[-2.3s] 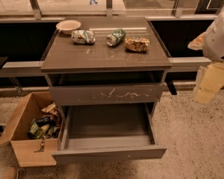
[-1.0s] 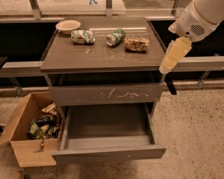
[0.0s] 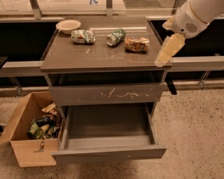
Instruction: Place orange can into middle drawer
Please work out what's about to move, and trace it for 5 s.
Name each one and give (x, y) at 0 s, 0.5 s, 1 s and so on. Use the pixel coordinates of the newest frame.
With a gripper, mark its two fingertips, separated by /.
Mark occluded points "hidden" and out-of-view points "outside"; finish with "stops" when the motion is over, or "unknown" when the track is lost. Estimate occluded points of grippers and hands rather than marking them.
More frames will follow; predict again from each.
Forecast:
orange can: (137, 44) (137, 44) (137, 44) (137, 44) (137, 44) (137, 44) (137, 44) (137, 44) (138, 41) (140, 35) (140, 35)
robot gripper: (158, 64)/(163, 26) (152, 57)/(157, 23) (148, 54)/(156, 22) (146, 52)/(155, 23) (141, 51)/(153, 24) (138, 50)/(151, 26) (135, 52)/(150, 29) (137, 50)/(146, 35) (140, 47)/(143, 36) (144, 41)/(147, 29) (144, 41)/(148, 29)

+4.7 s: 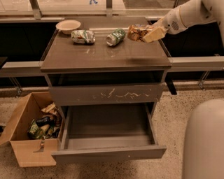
orange can: (141, 33) (139, 36) (142, 41) (148, 46) (154, 51) (152, 73) (148, 80) (142, 98) (137, 108) (131, 119) (129, 122)
robot gripper: (145, 40)/(149, 27) (143, 42)/(147, 30) (147, 47)/(150, 34) (153, 53)/(154, 39) (159, 59)/(159, 43) (156, 82)/(156, 65) (153, 88)/(154, 72) (146, 104)/(147, 90) (140, 115)/(142, 101) (135, 125)/(137, 112) (133, 128)/(135, 116)

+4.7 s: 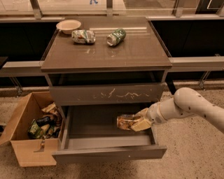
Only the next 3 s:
orange can: (129, 122) (129, 122) (129, 122) (127, 124) (126, 125) (126, 126) (129, 128)
robot gripper: (133, 128)/(135, 116) (133, 127)/(135, 116) (133, 127)/(135, 116) (130, 128)/(133, 117) (128, 128)/(131, 118) (129, 130)/(133, 116) (133, 137)/(140, 113)

